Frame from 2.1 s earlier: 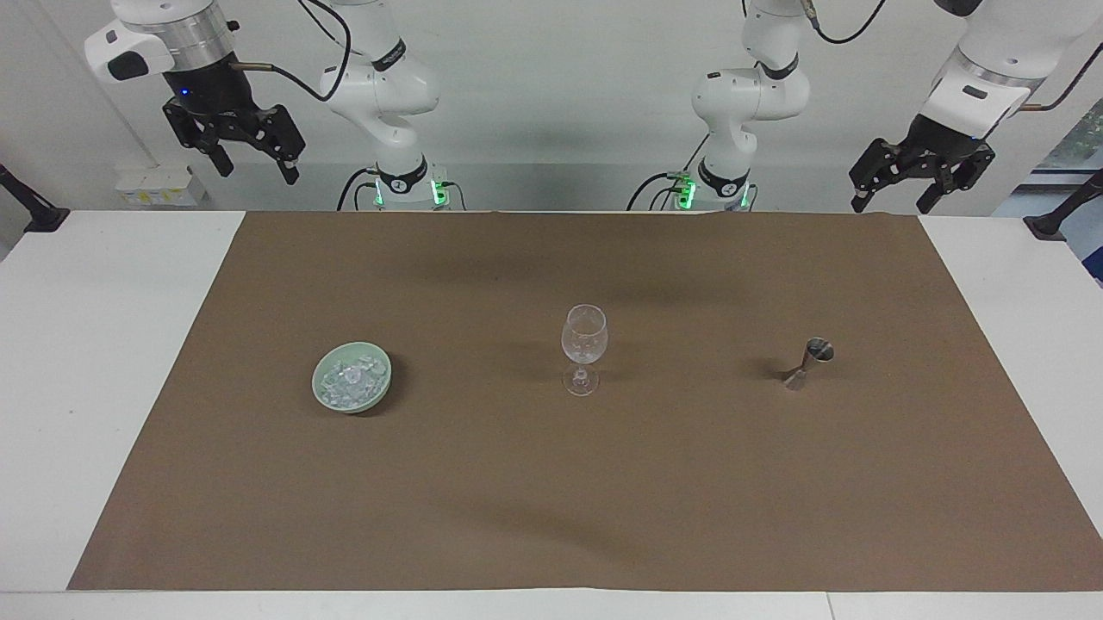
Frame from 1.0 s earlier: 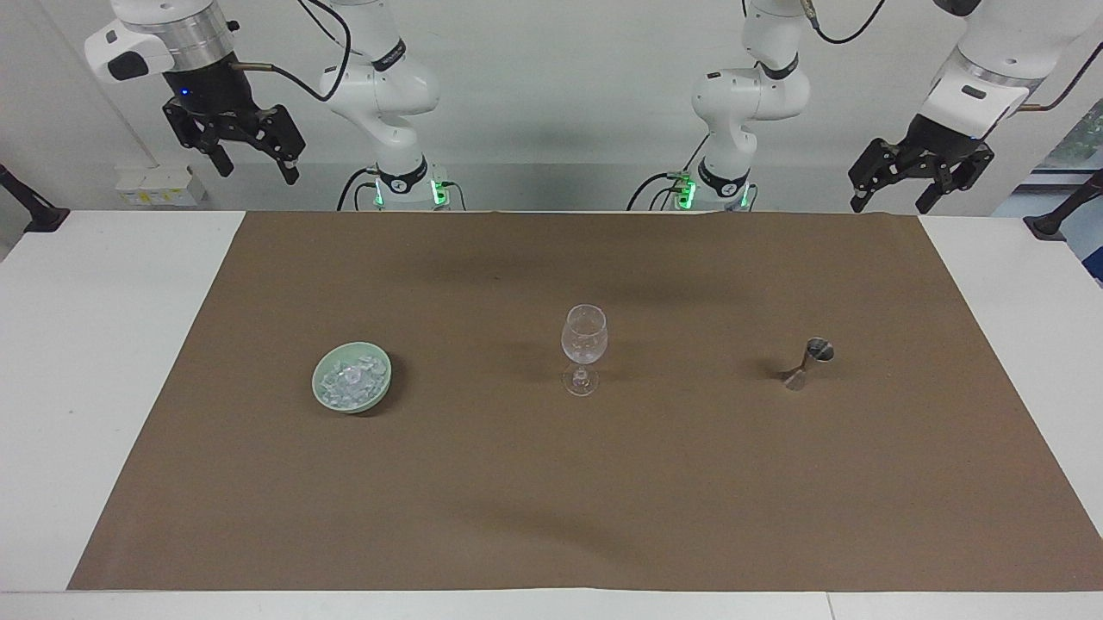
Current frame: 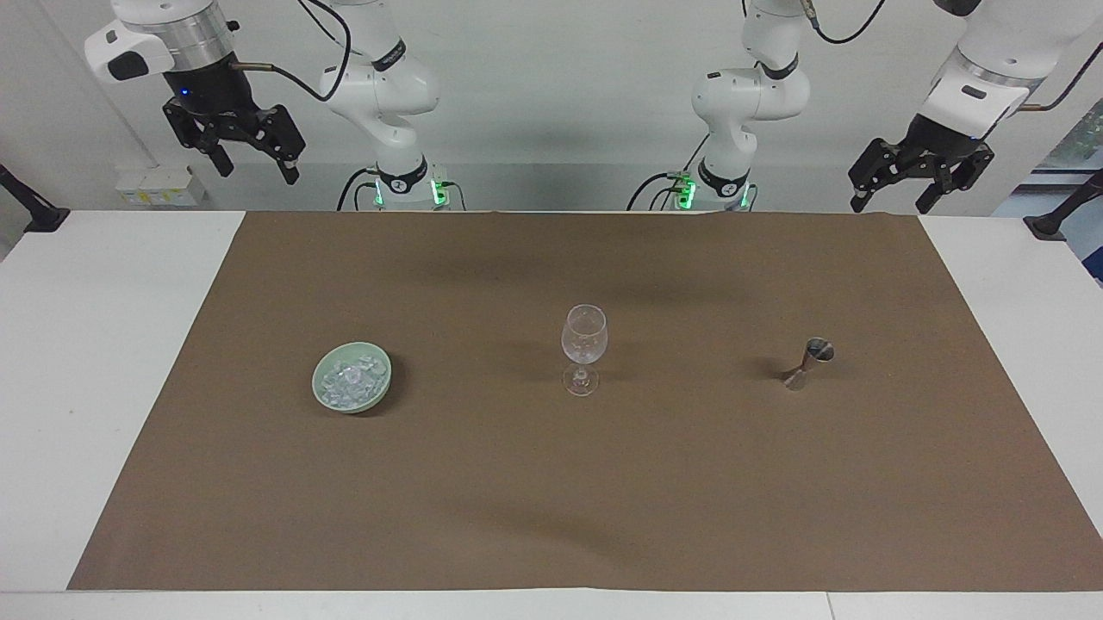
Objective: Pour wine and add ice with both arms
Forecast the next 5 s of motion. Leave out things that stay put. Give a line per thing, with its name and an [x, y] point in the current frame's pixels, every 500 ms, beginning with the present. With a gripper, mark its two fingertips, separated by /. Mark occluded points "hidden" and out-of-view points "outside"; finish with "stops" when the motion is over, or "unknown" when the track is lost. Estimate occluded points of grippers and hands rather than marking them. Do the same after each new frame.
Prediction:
robot's left gripper: [858, 208]/[919, 208] [858, 208]/[919, 208] [857, 208]/[918, 208] [857, 208]/[918, 208] [864, 208]/[924, 208] [858, 238]/[915, 237] [880, 274]/[927, 268] [884, 308]/[910, 287] [899, 329]/[900, 296] [885, 353]/[870, 312] [880, 364]/[857, 322]

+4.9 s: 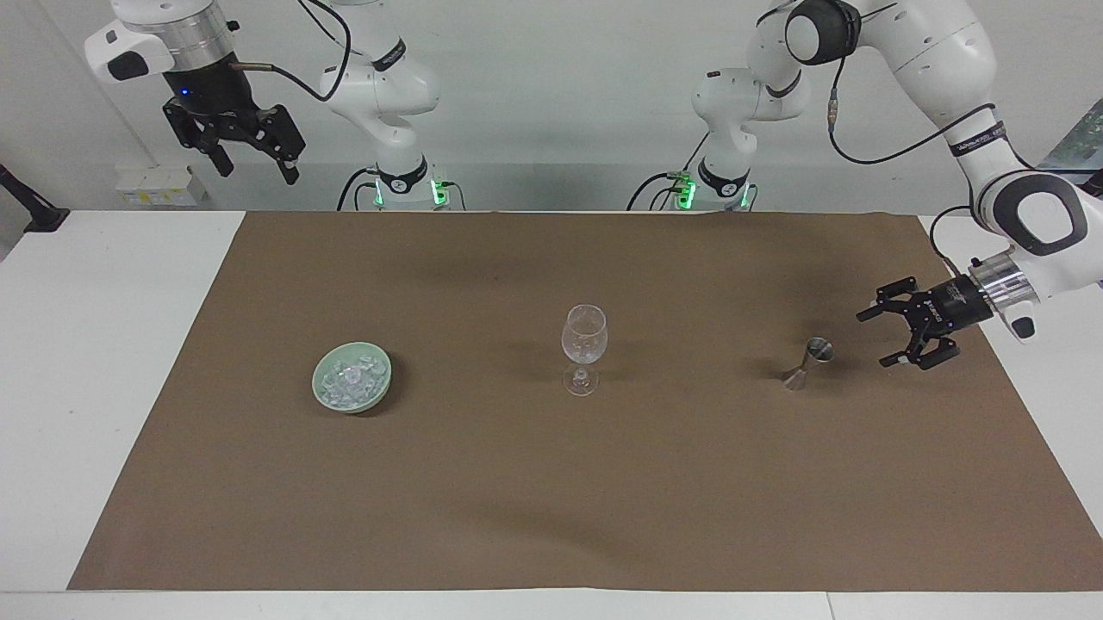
robot's left gripper: [881, 363]/[859, 321] [869, 373]/[843, 332] [854, 377]/[829, 337] [838, 380]/[811, 340] [833, 378]/[804, 340] [825, 380]/[795, 342] [822, 384]/[792, 347] [817, 382]/[792, 352] [817, 384]/[794, 356] [815, 383]/[795, 359] [808, 378]/[798, 366]

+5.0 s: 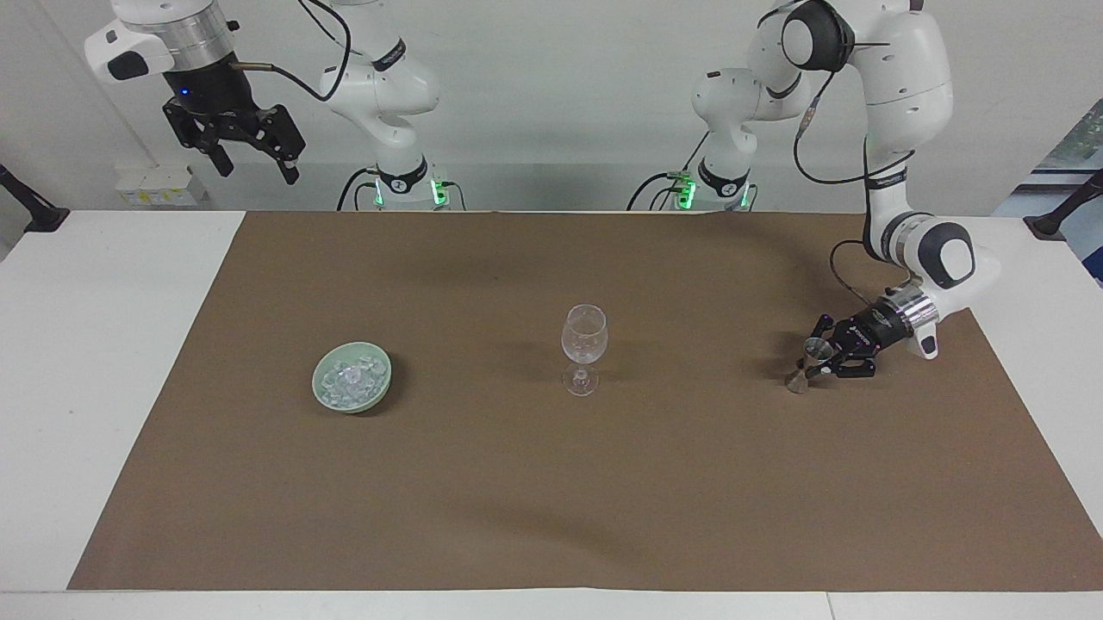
metal jigger: [808, 365] [808, 365] [813, 363] [812, 347] [797, 330] [760, 323] [708, 317] [666, 313] [643, 313] [637, 315] [635, 318]
robot's left gripper: [808, 378]/[798, 366] [807, 377]/[799, 368] [810, 375]/[802, 367] [811, 358]/[803, 348] [798, 342]/[791, 332] [767, 335]/[760, 325] [715, 328]/[708, 318] [665, 328]/[659, 318] [645, 326]/[639, 317] stops

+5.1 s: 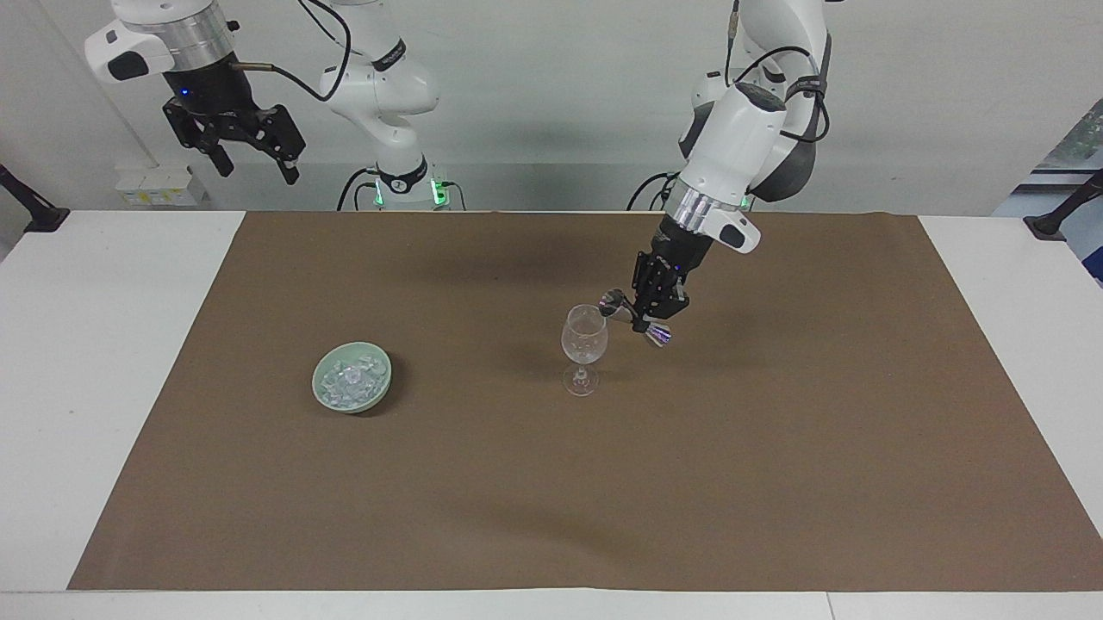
robot's left gripper: [638, 331]/[633, 323] [633, 331]/[630, 324] [630, 328]/[628, 321] [637, 329]/[636, 323] [636, 324]/[636, 319] [635, 319]/[637, 314] [640, 316]/[644, 312] [638, 310]/[644, 308] [629, 306]/[637, 303] [625, 305]/[634, 302] [620, 313]/[627, 309]

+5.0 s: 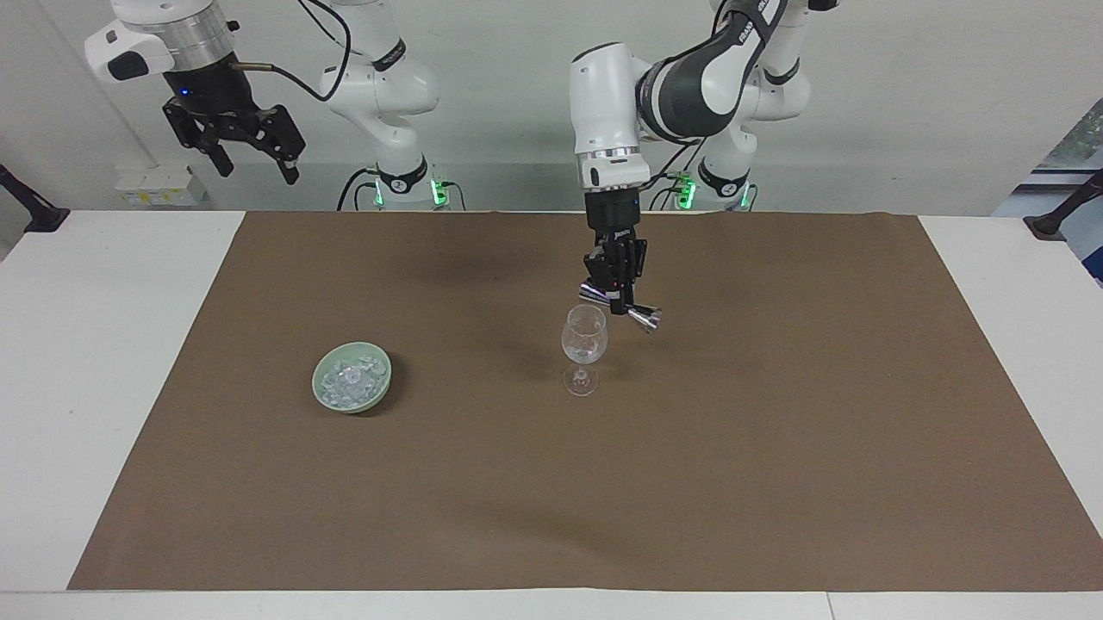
metal jigger: [620, 305] [628, 319] [628, 321] [625, 321] [644, 327] [690, 343] [725, 343] [772, 340] [815, 340] [833, 342] [846, 346]
robot's left gripper: [620, 313]/[627, 310] [628, 329]/[632, 324] [626, 332]/[627, 326] [624, 332]/[622, 324] [648, 345]/[645, 337] [695, 358]/[690, 348] [744, 356]/[738, 346] [789, 354]/[781, 344] [817, 353]/[809, 343] [829, 355]/[822, 346] [846, 357]/[839, 348]
robot's right gripper: [230, 171]/[291, 179] [230, 171]/[291, 179] [230, 171]/[291, 179] [230, 171]/[291, 179] [230, 171]/[291, 179] [230, 171]/[291, 179] [224, 177]/[286, 184] [244, 227]/[307, 229] [269, 279]/[330, 277] [282, 313]/[341, 306] [301, 347]/[357, 336]

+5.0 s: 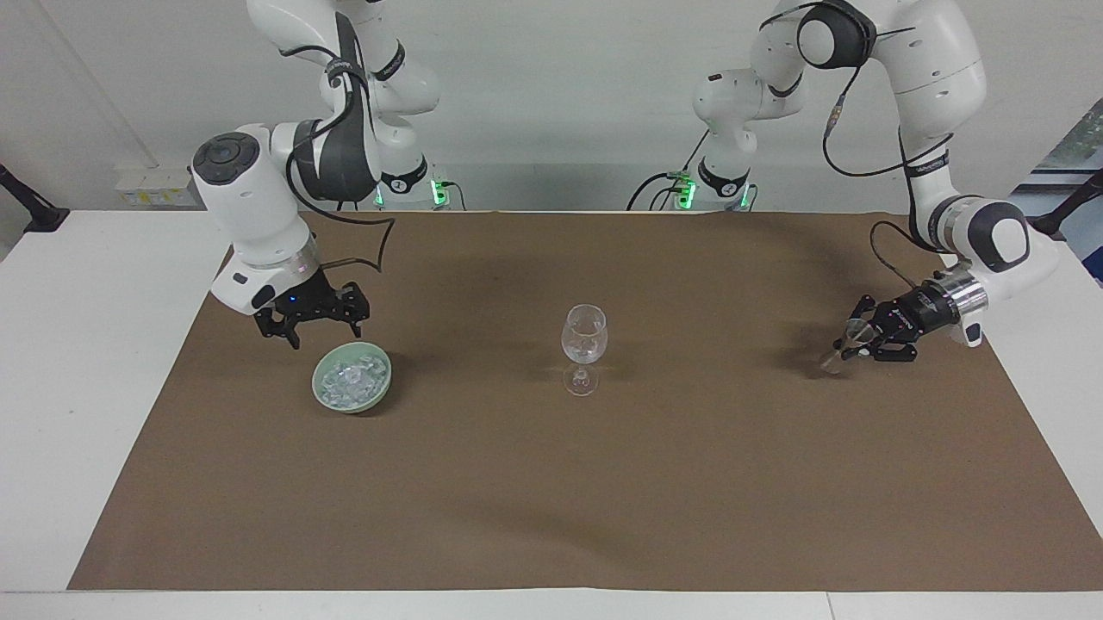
clear ice cube: [352, 372] [352, 372] [352, 372] [352, 372] [352, 372] [352, 372] [352, 373] [352, 374] [346, 368] [340, 354] [340, 341]
robot's left gripper: [847, 358]/[840, 348] [849, 360]/[841, 351] [846, 363]/[839, 354] [838, 367]/[831, 358] [837, 368]/[830, 359] [847, 374]/[825, 346] [876, 365]/[846, 327] [911, 350]/[881, 313] [929, 326]/[903, 291] [905, 292]/[897, 263] [863, 262]/[881, 243]
robot's right gripper: [302, 348]/[357, 337] [313, 361]/[366, 346] [323, 376]/[373, 358] [329, 380]/[378, 362] [332, 380]/[374, 364] [338, 380]/[369, 368] [343, 379]/[365, 370] [347, 378]/[360, 373] [341, 376]/[354, 371] [331, 359]/[346, 355] [336, 339]/[351, 336]

